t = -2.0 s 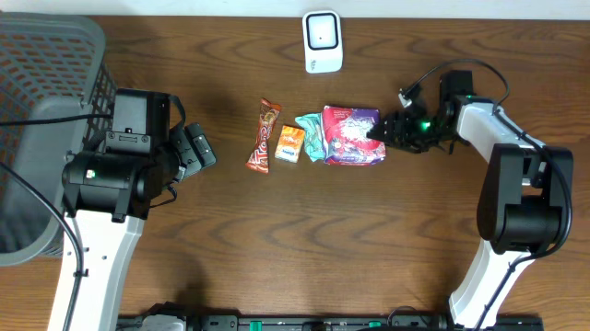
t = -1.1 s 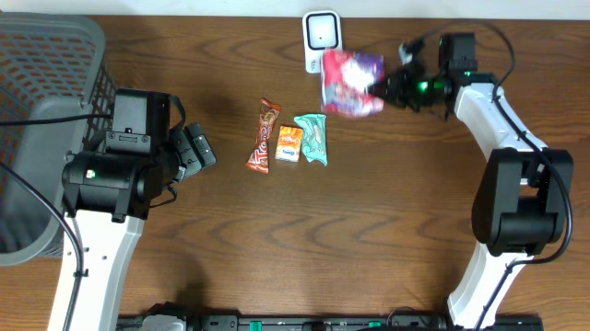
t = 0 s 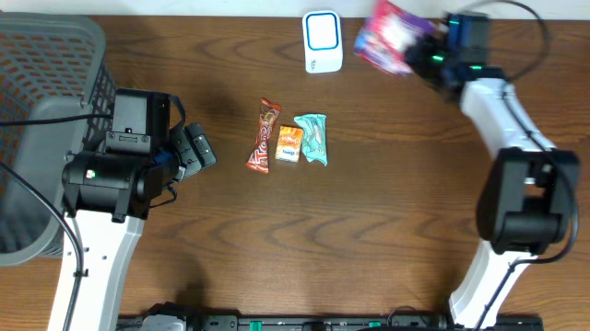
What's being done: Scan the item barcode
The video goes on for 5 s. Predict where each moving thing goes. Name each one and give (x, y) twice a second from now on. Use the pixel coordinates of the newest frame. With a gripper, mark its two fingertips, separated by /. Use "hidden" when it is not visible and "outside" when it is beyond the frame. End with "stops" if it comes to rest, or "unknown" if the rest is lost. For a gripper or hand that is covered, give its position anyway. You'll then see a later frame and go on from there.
pink and purple pouch: (393, 38) (490, 94) (519, 120) (519, 120) (526, 118) (540, 116) (545, 114) stops
robot's right gripper: (413, 55)/(413, 55) (529, 114)/(533, 124) (539, 110)/(547, 127) (511, 105)/(511, 105) (495, 124)/(495, 124) (538, 107)/(539, 108) (452, 70)/(470, 83) (347, 99)/(381, 109) (311, 114)/(348, 117) (300, 122)/(339, 123) (298, 131)/(330, 128)

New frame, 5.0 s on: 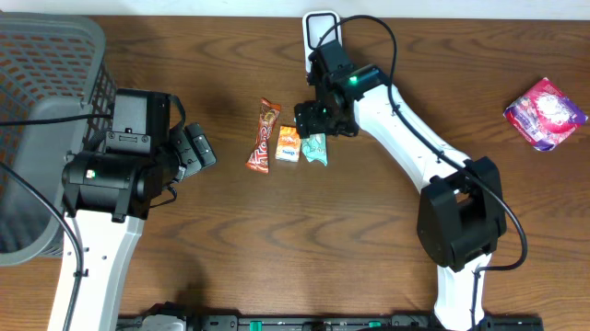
teal packet: (313, 138) hidden hidden hidden (322, 137) (326, 135) (332, 131) (324, 108) (318, 26) (318, 9) (319, 9)
robot's right gripper: (298, 131)/(330, 128) (293, 149)/(322, 142) (300, 151)/(327, 144) (312, 148)/(333, 143) (324, 149)/(329, 148) (330, 143)/(334, 144) (331, 141)/(333, 142) (324, 114)/(328, 114) (316, 29)/(322, 29) (318, 34)/(324, 34) (320, 24)/(325, 24)

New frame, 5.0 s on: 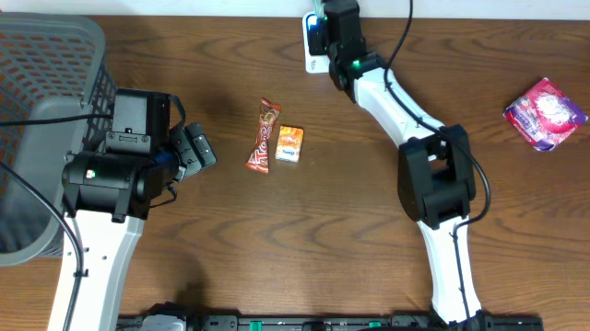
pink and purple pouch: (545, 114) (545, 114) (549, 116) (554, 118) (560, 120) (565, 122) stops
teal packet: (319, 9) (345, 6) (429, 40) (498, 86) (523, 104) stops
robot's right gripper: (320, 24)/(325, 24) (364, 29)/(370, 29) (486, 72)/(492, 73) (515, 104)/(520, 106) (519, 106)/(540, 114) (499, 65)/(533, 78) (382, 64)/(411, 76) (300, 101)/(337, 101) (280, 121)/(315, 120) (276, 124)/(304, 122) (277, 127)/(293, 126)

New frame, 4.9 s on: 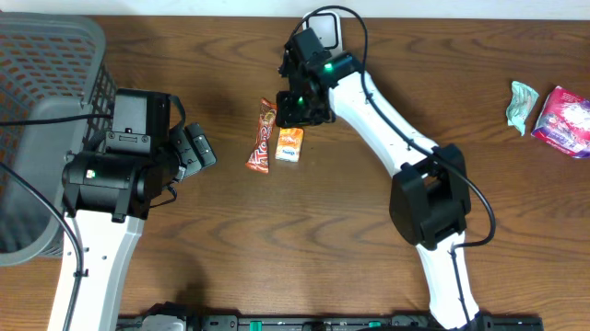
small orange tissue pack: (289, 144) (289, 144) hidden hidden (302, 145) (307, 144) (314, 141) (317, 139) (314, 140) (313, 140) (316, 135)
robot's right gripper: (278, 124)/(293, 123) (273, 136)/(289, 133) (273, 140)/(289, 137) (279, 147)/(294, 145) (292, 145)/(292, 145) (304, 136)/(304, 136) (302, 136)/(302, 136) (335, 138)/(341, 141) (324, 130)/(340, 135) (307, 139)/(327, 141) (317, 140)/(318, 140)

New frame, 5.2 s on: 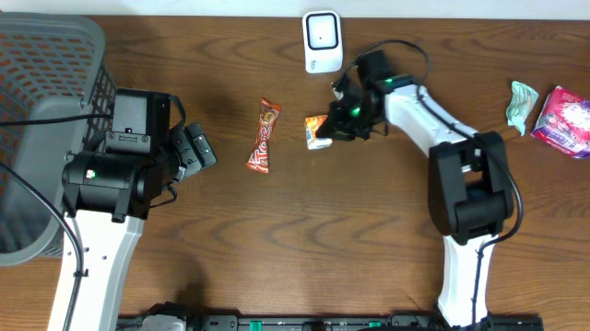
small orange tissue pack: (319, 131) (326, 126) (333, 125) (340, 124) hidden hidden hidden hidden hidden hidden hidden
robot's right gripper: (319, 135)/(320, 135) (328, 129)/(328, 129) (328, 128)/(328, 128) (339, 137)/(339, 137) (337, 59)/(337, 59) (338, 28)/(339, 28) (337, 21)/(338, 21) (341, 31)/(341, 31) (451, 55)/(452, 55) (531, 87)/(531, 87) (536, 102)/(570, 102)

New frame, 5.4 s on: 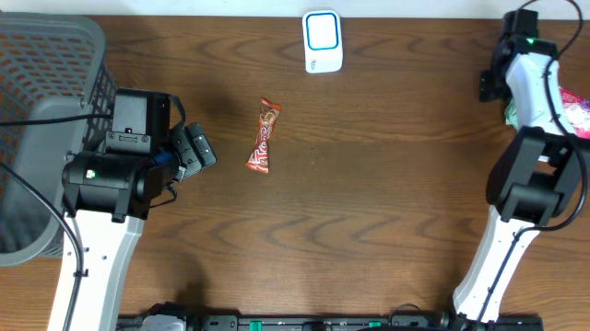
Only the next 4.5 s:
red-brown candy bar: (264, 136) (264, 136) (264, 136) (264, 136) (264, 136) (272, 105) (289, 26) hidden hidden (426, 4)
robot's right gripper: (498, 94)/(546, 93) (436, 42)/(485, 41) (301, 92)/(334, 86) (258, 137)/(282, 135) (257, 140)/(279, 138) (269, 137)/(269, 137) (297, 42)/(297, 42) (339, 20)/(339, 20) (370, 22)/(370, 22) (501, 40)/(501, 40)

